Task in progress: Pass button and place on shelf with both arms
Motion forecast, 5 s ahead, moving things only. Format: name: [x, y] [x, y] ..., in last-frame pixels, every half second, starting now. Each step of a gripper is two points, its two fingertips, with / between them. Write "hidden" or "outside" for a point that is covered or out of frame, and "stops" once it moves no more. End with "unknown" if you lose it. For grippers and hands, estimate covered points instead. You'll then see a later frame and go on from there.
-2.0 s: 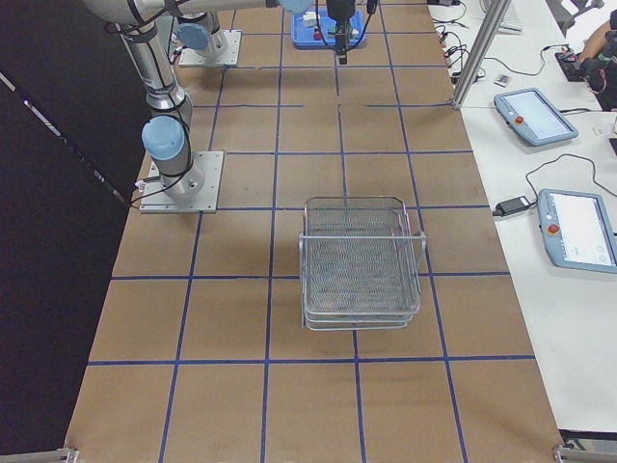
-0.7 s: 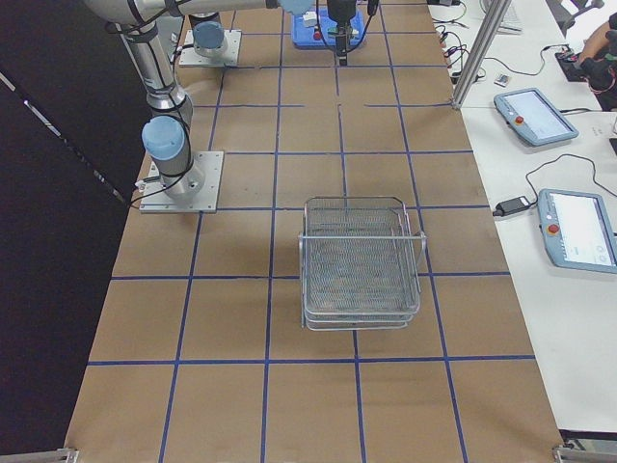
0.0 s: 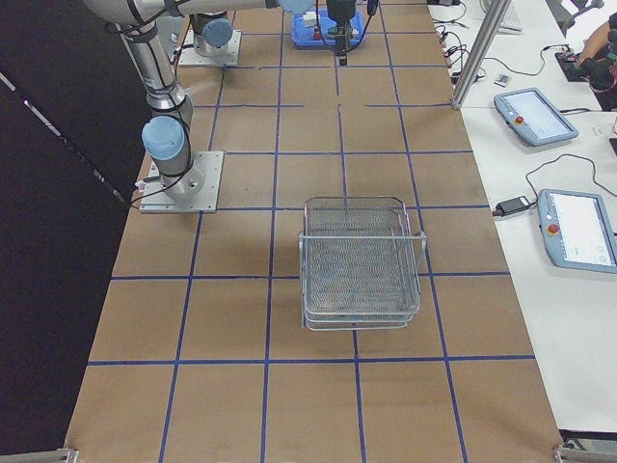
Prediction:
red-capped push button: [318, 37] [318, 37] [318, 37] [318, 37] [318, 37] hidden hidden [324, 7] [315, 20] [315, 26] [315, 31]
robot's left gripper: [326, 1]/[308, 3] [326, 14]/[307, 15] [324, 24]/[306, 24] [323, 28]/[305, 28] [324, 27]/[306, 27] [323, 28]/[308, 29] [322, 24]/[316, 24] [325, 5]/[318, 5] [321, 14]/[312, 15] [310, 33]/[301, 35] [311, 32]/[302, 33]
robot's right gripper: [346, 45]/[343, 64] [346, 45]/[343, 64] [346, 46]/[344, 65] [352, 57]/[350, 76] [358, 80]/[352, 101] [359, 97]/[348, 122] [362, 97]/[349, 129] [364, 83]/[354, 117] [368, 59]/[362, 93] [368, 33]/[364, 67] [355, 29]/[347, 62]

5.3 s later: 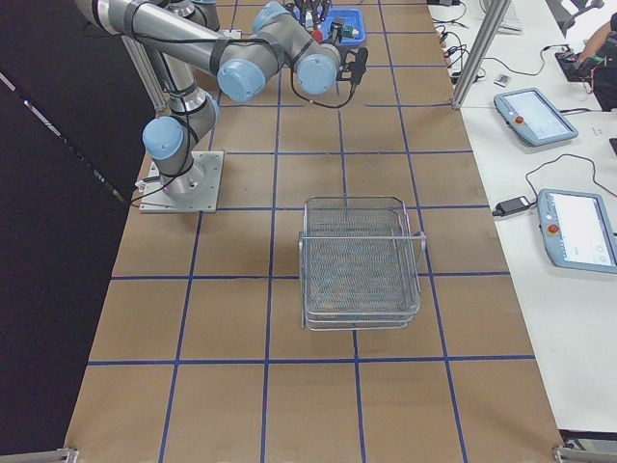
red-capped push button: [315, 34] hidden hidden hidden hidden hidden hidden hidden [323, 69] [330, 107] [336, 147]
robot's left gripper: [317, 38]/[307, 39] [316, 44]/[306, 45] [314, 44]/[305, 45] [314, 42]/[304, 43] [314, 43]/[304, 44] [314, 42]/[304, 43] [314, 41]/[303, 42] [320, 34]/[297, 37] [335, 12]/[313, 18] outside outside
robot's right gripper: [340, 28]/[332, 61] [326, 21]/[320, 53] [318, 30]/[313, 60] [315, 31]/[311, 60] [312, 28]/[309, 56] [310, 31]/[308, 50] [311, 33]/[309, 47] [313, 33]/[312, 48] [323, 65]/[325, 78] [331, 104]/[336, 115] [338, 158]/[345, 168]

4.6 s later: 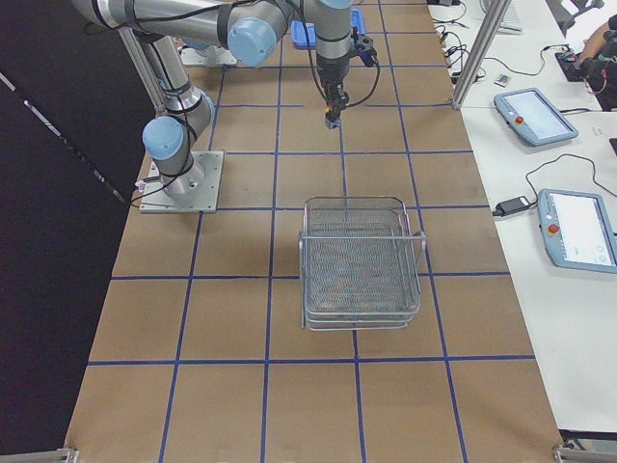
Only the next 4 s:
red-capped push button: [332, 117] [337, 158] [342, 198] [347, 219] stops
robot's right gripper: [331, 115]/[337, 125] [340, 173]/[346, 183] [343, 206]/[350, 217] [343, 203]/[351, 219] [341, 163]/[352, 183] [336, 96]/[343, 114] [343, 52]/[347, 70] [340, 49]/[342, 65] [333, 50]/[335, 67]

